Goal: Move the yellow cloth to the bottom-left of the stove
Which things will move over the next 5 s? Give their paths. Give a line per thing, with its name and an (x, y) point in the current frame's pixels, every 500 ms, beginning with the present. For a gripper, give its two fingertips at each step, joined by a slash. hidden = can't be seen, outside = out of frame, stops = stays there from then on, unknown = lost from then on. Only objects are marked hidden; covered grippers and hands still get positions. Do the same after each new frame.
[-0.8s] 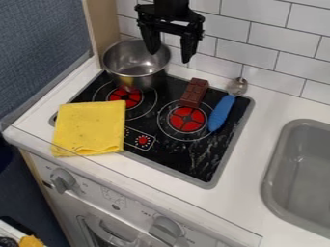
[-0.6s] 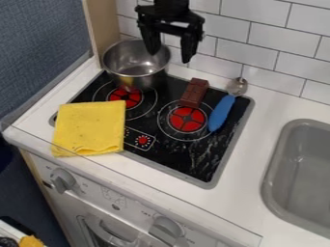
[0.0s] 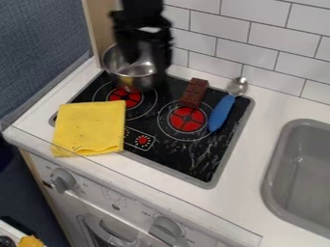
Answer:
yellow cloth: (90, 128) (90, 128) (90, 128) (97, 135) (104, 141) (104, 141) (104, 141) (107, 143) (110, 144) (147, 157) (181, 170)
black robot gripper: (131, 63)/(160, 74) (92, 91)/(119, 103) (81, 108)/(108, 119) (104, 115)/(130, 128) (125, 113)/(151, 127) (110, 111)/(137, 125) (98, 125)/(124, 138) (102, 127)/(129, 142) (106, 129)/(134, 142) (150, 146)/(178, 167) (190, 163)/(220, 191)

